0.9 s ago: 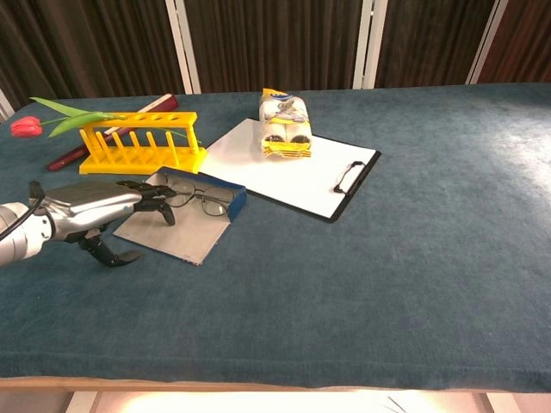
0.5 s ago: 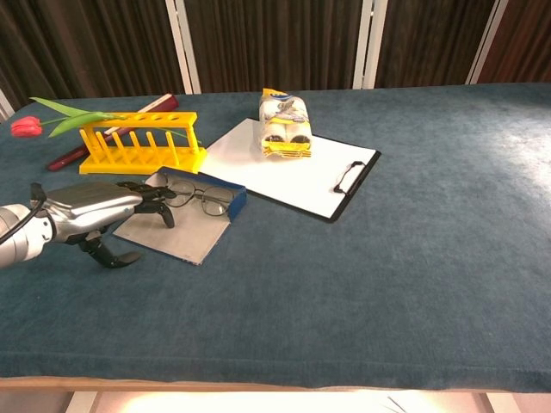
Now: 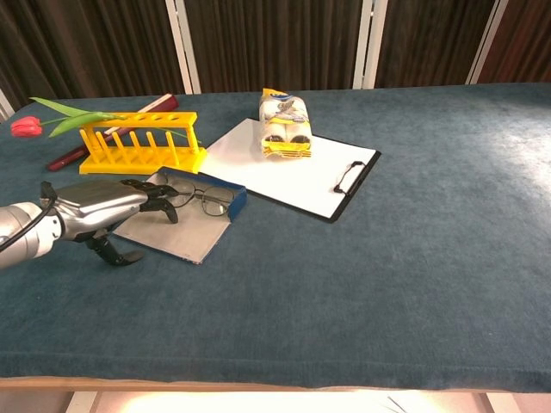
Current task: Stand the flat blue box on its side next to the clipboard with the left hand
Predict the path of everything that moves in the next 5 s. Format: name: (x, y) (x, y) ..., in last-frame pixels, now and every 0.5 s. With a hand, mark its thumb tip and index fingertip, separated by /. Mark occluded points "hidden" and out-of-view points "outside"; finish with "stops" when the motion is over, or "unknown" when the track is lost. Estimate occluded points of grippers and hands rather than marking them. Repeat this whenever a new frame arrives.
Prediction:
blue glasses box: (183, 213) (183, 213) (193, 208) (203, 187) (204, 184) (209, 183) (216, 176) stops
thin-framed eyeglasses: (200, 197) (201, 197) (208, 192) (210, 182) (211, 180) hidden hidden hidden hidden hidden hidden
left robot hand: (142, 255)/(176, 222) (152, 251)/(181, 224) (173, 247)/(185, 231) (189, 215)/(190, 205) (194, 203)/(193, 194) (198, 188)/(198, 178) (208, 170)/(206, 158) (211, 162)/(213, 149) (212, 158)/(214, 123) (171, 175)/(182, 109) (107, 204)/(135, 128)

